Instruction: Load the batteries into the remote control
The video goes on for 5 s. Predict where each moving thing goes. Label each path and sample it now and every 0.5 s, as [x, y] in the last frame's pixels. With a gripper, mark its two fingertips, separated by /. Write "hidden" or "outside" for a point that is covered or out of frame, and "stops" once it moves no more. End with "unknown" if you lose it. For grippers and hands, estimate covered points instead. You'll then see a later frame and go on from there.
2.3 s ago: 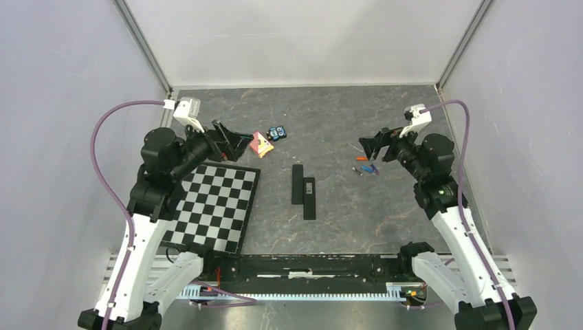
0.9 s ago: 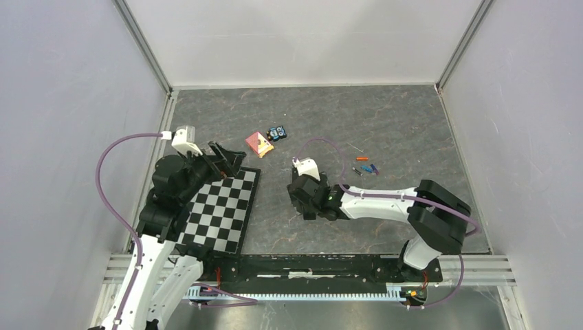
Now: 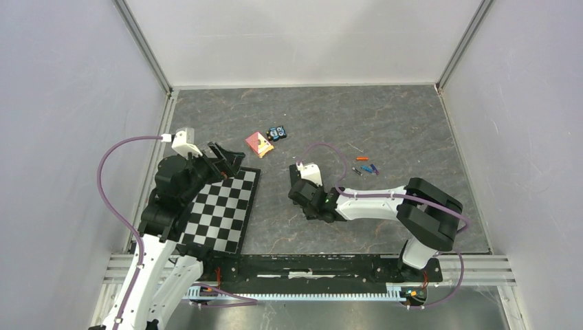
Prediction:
black remote control with label: [310, 198] [320, 185] [311, 176] [295, 180] [293, 181] [295, 176] [303, 160] stops
black battery cover: [310, 210] [323, 197] [316, 188] [304, 190] [302, 191] [305, 185] [314, 169] [314, 163] stops
robot's left gripper: [222, 158]/[243, 153] [239, 161]/[257, 157] [283, 178]/[296, 173] [290, 175]/[297, 170] [293, 173]/[294, 172] [293, 166]/[295, 165] [296, 147]/[297, 145] [295, 143]/[296, 141] stops
robot's right gripper: [306, 205]/[316, 203] [324, 197]/[332, 195] [311, 187]/[317, 182] [299, 193]/[303, 186] [296, 191]/[300, 184] [298, 180]/[313, 169] [302, 166]/[305, 168] [305, 158]/[304, 161] [302, 154]/[302, 155] stops

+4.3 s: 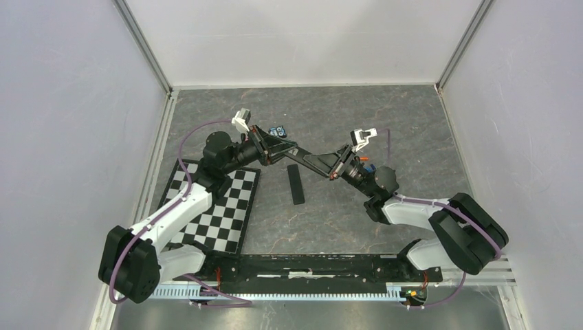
black remote control with label: [303, 158] [303, 158] [302, 158] [301, 158] [301, 158] [301, 159] [301, 159] [299, 160] [289, 165] [280, 169] [279, 168]
robot's left gripper: [295, 144]/[295, 142] [292, 143]/[292, 141] [291, 142]/[291, 141] [290, 144]/[290, 142] [290, 145]/[290, 143] [289, 144]/[289, 142] [289, 145]/[290, 144] [288, 147]/[289, 145] [283, 154]/[284, 153] [273, 161]/[275, 160] [273, 158]/[275, 157]
robot's right gripper: [304, 157]/[304, 157] [304, 155]/[305, 156] [308, 155]/[309, 156] [311, 159]/[313, 160] [315, 162]/[315, 162] [317, 165]/[319, 166] [315, 168]/[317, 169] [315, 169]/[315, 169] [313, 168]/[313, 168] [315, 158]/[315, 158] [321, 171]/[325, 174]

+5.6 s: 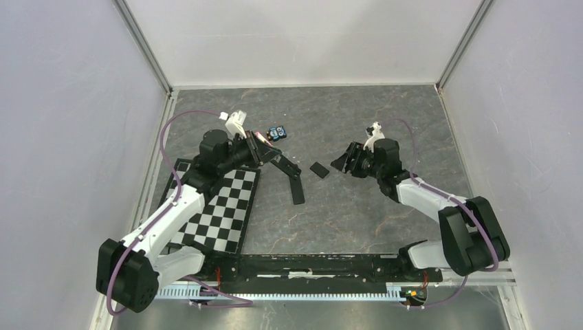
robot's left gripper: [278, 151]/[280, 151] [291, 159]/[292, 160] [295, 170]/[296, 171] [296, 156]/[298, 161] [296, 152]/[296, 152] [281, 153]/[283, 152] stops
robot's right gripper: [332, 164]/[342, 166] [309, 178]/[310, 160] [293, 189]/[293, 178] [289, 178]/[289, 177] [289, 179]/[288, 170] [332, 154]/[342, 151] [348, 165]/[356, 162] [351, 171]/[357, 168] stops

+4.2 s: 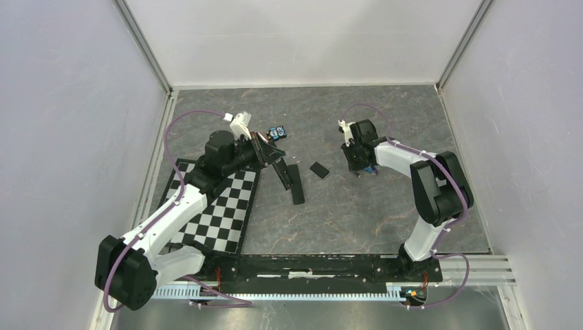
black remote control with label: [280, 169] [280, 168] [280, 167] [282, 166] [287, 162] [291, 160] stops
dark battery: [357, 171] [357, 172] [356, 172] [354, 173] [327, 158] [307, 159] [301, 163] stops
robot's left gripper: [282, 153]/[284, 152] [282, 151]/[284, 151] [282, 150]/[284, 150] [282, 150]/[284, 149] [286, 145]/[288, 145] [293, 143]/[294, 143] stops
robot's right gripper: [351, 169]/[354, 168] [350, 169]/[355, 167] [352, 172]/[356, 170] [353, 172]/[353, 171] [330, 154]/[330, 154] [303, 153]/[303, 153] [299, 160]/[299, 160] [300, 163]/[300, 163] [298, 166]/[300, 163] [297, 168]/[302, 158] [302, 152]/[319, 144]

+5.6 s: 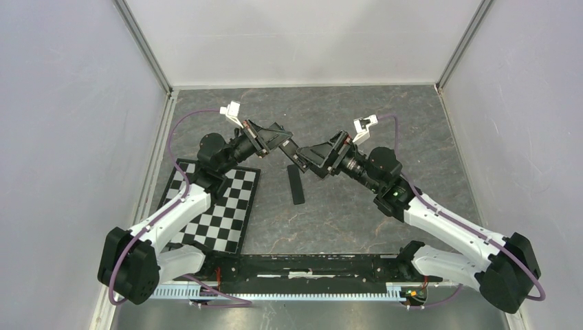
black remote control with label: [291, 151] [291, 149] [291, 147] [291, 146] [291, 146] [291, 146] [291, 150] [289, 156] [286, 162] stops
dark battery: [299, 161] [298, 159] hidden hidden hidden hidden [298, 160] [295, 165] [292, 171] stops
robot's left gripper: [291, 133]/[291, 133] [289, 131]/[290, 130] [289, 129]/[290, 128] [290, 129]/[291, 129] [290, 129]/[291, 128] [291, 129]/[291, 128] [289, 130]/[290, 129] [280, 142]/[281, 141] [281, 146]/[282, 146] stops
robot's right gripper: [298, 150]/[306, 155] [296, 152]/[303, 160] [291, 150]/[297, 160] [290, 151]/[293, 159] [290, 152]/[291, 158] [292, 154]/[292, 157] [303, 150]/[306, 158] [340, 149]/[354, 151] [359, 158]/[372, 159] [357, 151]/[369, 146] [359, 159]/[371, 153]

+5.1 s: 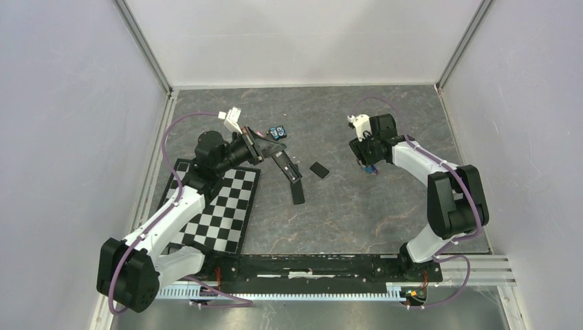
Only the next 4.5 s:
blue battery: [367, 170] [367, 170] [367, 170] [359, 168] [328, 167] [306, 177] [295, 189] [292, 183] [292, 174] [290, 173]
robot's right gripper: [360, 162]/[370, 155] [363, 170]/[369, 165] [365, 171]/[367, 169] [362, 169]/[362, 169] [327, 164]/[327, 164] [306, 172]/[306, 172] [297, 188]/[297, 188] [295, 188]/[295, 188] [294, 171]/[294, 171] [294, 176]/[294, 176]

